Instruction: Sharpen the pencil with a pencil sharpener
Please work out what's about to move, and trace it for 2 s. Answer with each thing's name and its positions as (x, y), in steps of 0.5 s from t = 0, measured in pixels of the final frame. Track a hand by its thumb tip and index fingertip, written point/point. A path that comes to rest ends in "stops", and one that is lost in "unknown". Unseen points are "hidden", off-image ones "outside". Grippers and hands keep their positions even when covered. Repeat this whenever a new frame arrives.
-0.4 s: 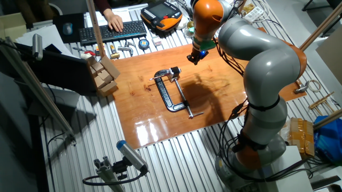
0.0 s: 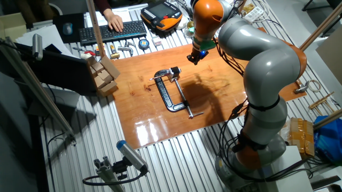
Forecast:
human hand: (112, 29)/(118, 31) (112, 29)/(118, 31) (111, 29)/(117, 31) (119, 28)/(126, 29) (128, 26)/(135, 27)

